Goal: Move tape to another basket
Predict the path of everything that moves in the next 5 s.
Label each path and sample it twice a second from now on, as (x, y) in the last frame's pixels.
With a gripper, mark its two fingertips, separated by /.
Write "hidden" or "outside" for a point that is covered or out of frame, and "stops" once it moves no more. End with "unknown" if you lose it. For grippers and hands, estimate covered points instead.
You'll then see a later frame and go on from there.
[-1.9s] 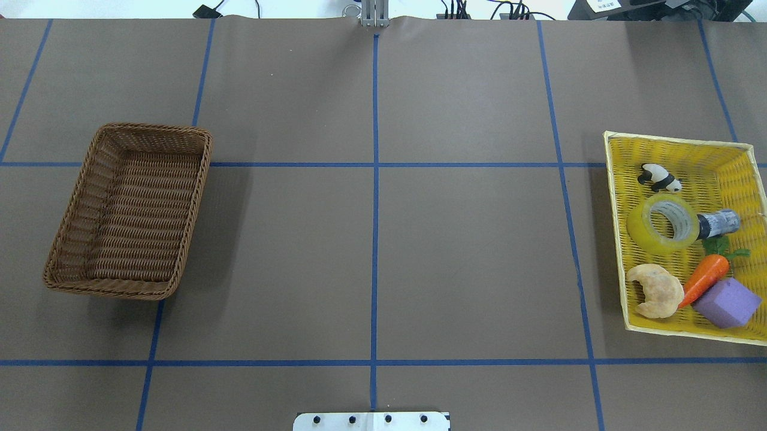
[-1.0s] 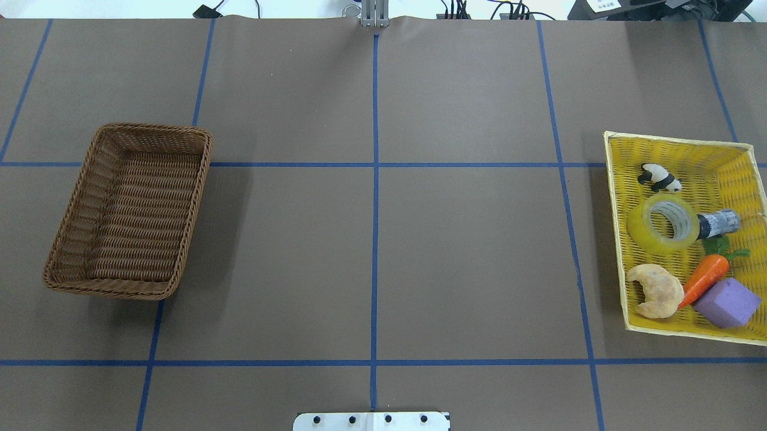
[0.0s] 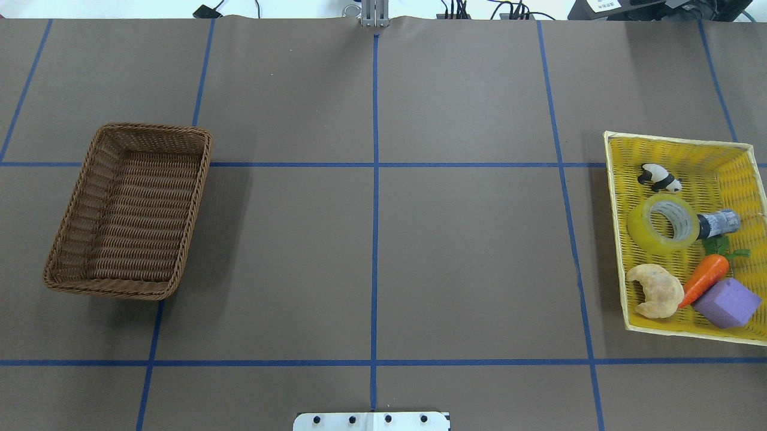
robot's right gripper: outside outside outside outside (716, 168)/(749, 150) (691, 188)/(718, 167) (678, 204)/(698, 183) (667, 208)/(681, 192) (664, 208)/(677, 193) (672, 208)/(677, 202) (673, 201)/(678, 195)

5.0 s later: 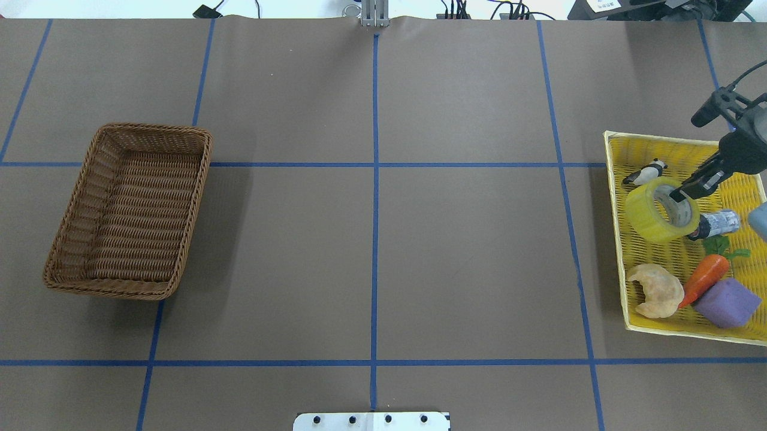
yellow tape roll: (662, 210) (620, 167) (542, 144) (458, 152) (401, 158) (357, 173) (338, 195) (329, 211) (321, 214) stops
robot's left gripper: outside outside outside outside (64, 82)/(77, 46) (155, 107)/(167, 55) (200, 143)/(209, 85) (209, 122)/(194, 60) (245, 150)/(216, 89) (270, 187)/(246, 129) (283, 199)/(263, 148)
robot's right gripper: (673, 199)/(677, 193) (641, 161)/(647, 157) (561, 136)/(569, 134) (477, 158)/(485, 159) (422, 170)/(429, 176) (378, 187)/(384, 194) (356, 214)/(362, 221) (349, 229)/(353, 236) (342, 230)/(347, 237) stops

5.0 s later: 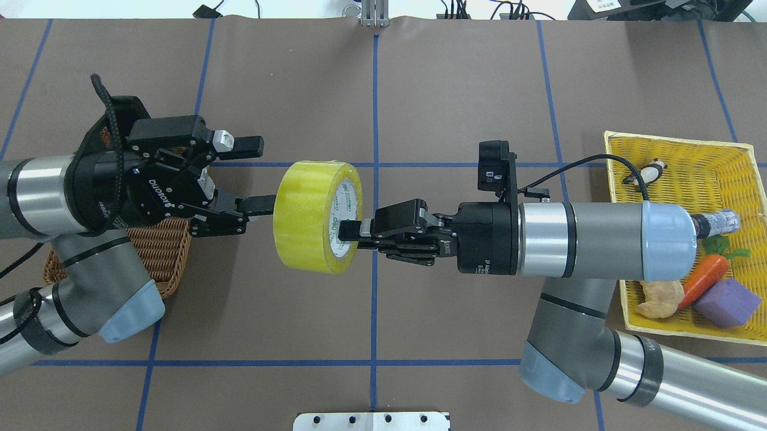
yellow tape roll: (318, 217) (318, 219) (317, 222) (315, 226) (310, 228) (307, 230) (309, 237) (305, 236) (304, 202) (237, 91) (160, 74)
robot's left gripper: (283, 200)/(263, 149) (293, 209)/(273, 156) (306, 222)/(287, 169) (312, 222)/(294, 170) (318, 218)/(304, 177) (322, 214)/(315, 191) (324, 216)/(320, 202) (321, 219)/(317, 205) (319, 186)/(317, 177) (256, 65)/(258, 55) (191, 55)/(201, 49)
robot's right gripper: (339, 231)/(344, 237) (340, 233)/(344, 239) (339, 236)/(344, 242) (337, 240)/(342, 246) (337, 242)/(342, 248) (335, 240)/(344, 253) (338, 231)/(357, 260) (369, 195)/(387, 224) (452, 103)/(472, 128) (533, 30)/(563, 50) (624, 1)/(665, 11)

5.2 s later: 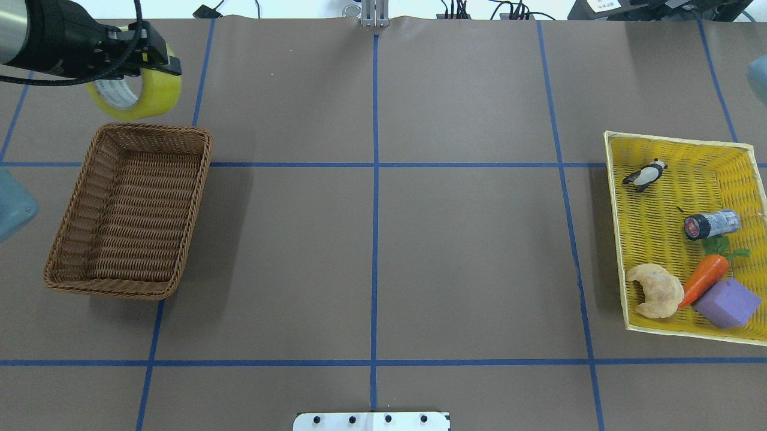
yellow tape roll: (133, 77) (95, 117) (114, 171) (122, 184) (126, 189) (134, 204) (140, 207) stops
robot's left gripper: (169, 70)/(181, 66) (127, 120)/(141, 120) (145, 172)/(158, 171) (155, 189)/(166, 189) (156, 193)/(167, 193) (162, 211)/(173, 211) (149, 210)/(179, 212) (109, 180)/(156, 185) outside/(45, 113) outside outside
robot's right gripper: (649, 3)/(694, 7) (690, 38)/(741, 28) (699, 78)/(751, 67) (690, 98)/(741, 88) (686, 100)/(736, 91) (686, 100)/(735, 92) (684, 99)/(734, 91) (685, 98)/(735, 90) (702, 106)/(752, 99) outside outside

